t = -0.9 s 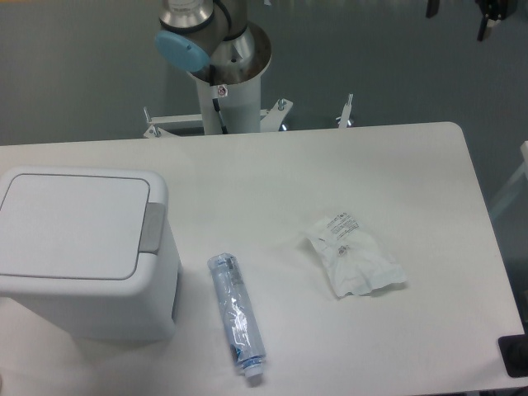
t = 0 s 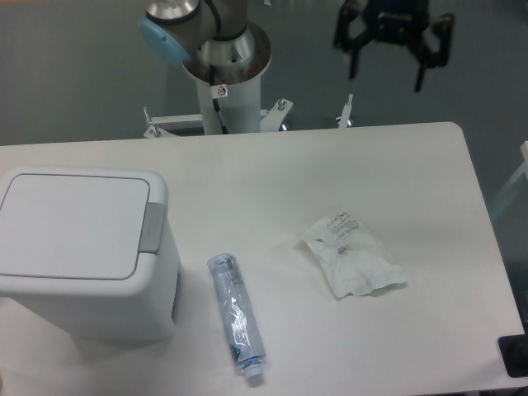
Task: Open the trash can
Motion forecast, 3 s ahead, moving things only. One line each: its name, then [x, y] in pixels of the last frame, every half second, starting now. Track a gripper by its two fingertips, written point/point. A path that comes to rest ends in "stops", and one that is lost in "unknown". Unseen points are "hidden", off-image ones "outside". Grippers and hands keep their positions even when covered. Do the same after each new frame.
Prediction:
white trash can lid: [69, 226] [69, 226] [69, 226] [69, 226] [69, 226] [55, 221] [7, 202]
gripper: [416, 85]/[356, 74] [332, 145]/[267, 140] [254, 204]/[189, 203] [231, 231]/[167, 229] [225, 235]/[162, 233] [219, 243]/[158, 240] [220, 239]/[157, 236]

